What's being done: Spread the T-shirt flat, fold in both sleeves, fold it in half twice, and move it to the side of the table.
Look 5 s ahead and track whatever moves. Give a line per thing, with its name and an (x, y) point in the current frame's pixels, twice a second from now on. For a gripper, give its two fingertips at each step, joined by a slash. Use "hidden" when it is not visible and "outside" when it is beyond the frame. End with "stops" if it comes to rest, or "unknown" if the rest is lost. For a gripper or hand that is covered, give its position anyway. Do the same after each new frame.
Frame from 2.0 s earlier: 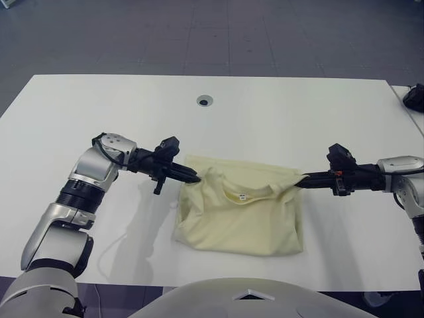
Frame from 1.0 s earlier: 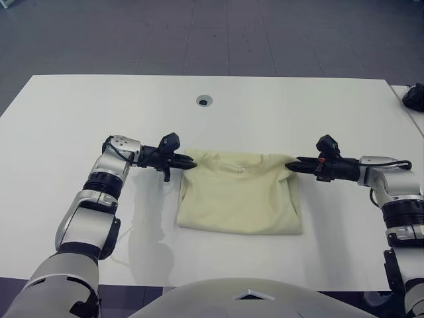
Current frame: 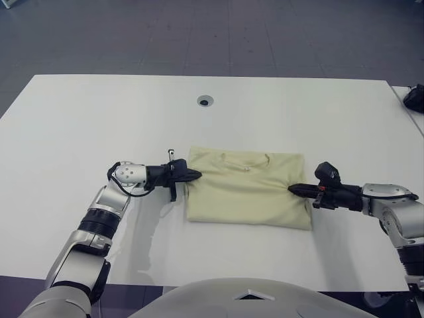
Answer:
pale yellow T-shirt: (248, 189) (246, 191) (246, 188) (234, 186) (226, 184) (228, 182) (221, 175) (214, 170) stops
left gripper: (202, 174)/(201, 176) (197, 148)/(199, 163) (206, 182)/(203, 212) (187, 165)/(186, 198) (171, 148)/(171, 184) (172, 134)/(172, 165) (188, 110)/(183, 141) (189, 101)/(183, 138) (171, 108)/(178, 144) (176, 186)/(178, 221) (185, 185)/(183, 217)
right gripper: (288, 188)/(290, 190) (286, 156)/(291, 151) (284, 168)/(299, 153) (280, 167)/(296, 144) (279, 170)/(293, 139) (279, 187)/(285, 153) (261, 203)/(268, 168) (252, 193)/(264, 160) (273, 203)/(283, 167) (256, 212)/(262, 178) (253, 209)/(255, 174)

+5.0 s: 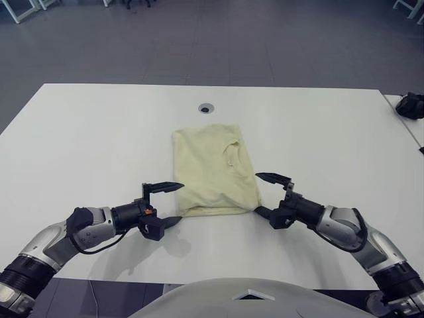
pale yellow T-shirt: (215, 172) (215, 172) (214, 170) (215, 167) (214, 170) (217, 176) (221, 188) (224, 203) (227, 210) (226, 200) (224, 191)
left gripper: (185, 185)/(183, 217) (191, 193)/(185, 211) (193, 196)/(189, 203) (195, 184)/(191, 191) (195, 196)/(189, 205) (193, 207)/(189, 215) (190, 218)/(186, 226) (185, 229)/(182, 238) (184, 220)/(183, 219) (186, 185)/(184, 180) (186, 174)/(184, 169)
right gripper: (253, 209)/(255, 174) (266, 205)/(268, 174) (254, 215)/(254, 184) (247, 211)/(248, 179) (252, 210)/(245, 193) (256, 217)/(253, 207) (264, 226)/(264, 217) (274, 236)/(278, 226) (269, 207)/(275, 198) (258, 173)/(264, 166) (246, 163)/(252, 156)

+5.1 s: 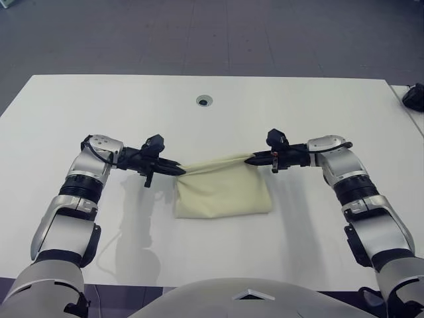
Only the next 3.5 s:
pale yellow T-shirt: (223, 189) (223, 185) (224, 182) (224, 178) (223, 176) (227, 162) (341, 139) (384, 158)
left gripper: (186, 172)/(184, 168) (188, 170)/(187, 179) (189, 169)/(191, 190) (191, 167)/(195, 201) (180, 164)/(185, 194) (166, 101)/(180, 135) (151, 78)/(180, 103) (135, 84)/(174, 99)
right gripper: (244, 161)/(250, 155) (237, 160)/(243, 154) (230, 160)/(237, 152) (223, 159)/(230, 151) (222, 152)/(227, 141) (216, 157)/(221, 154) (325, 135)/(331, 133) (315, 131)/(345, 121)

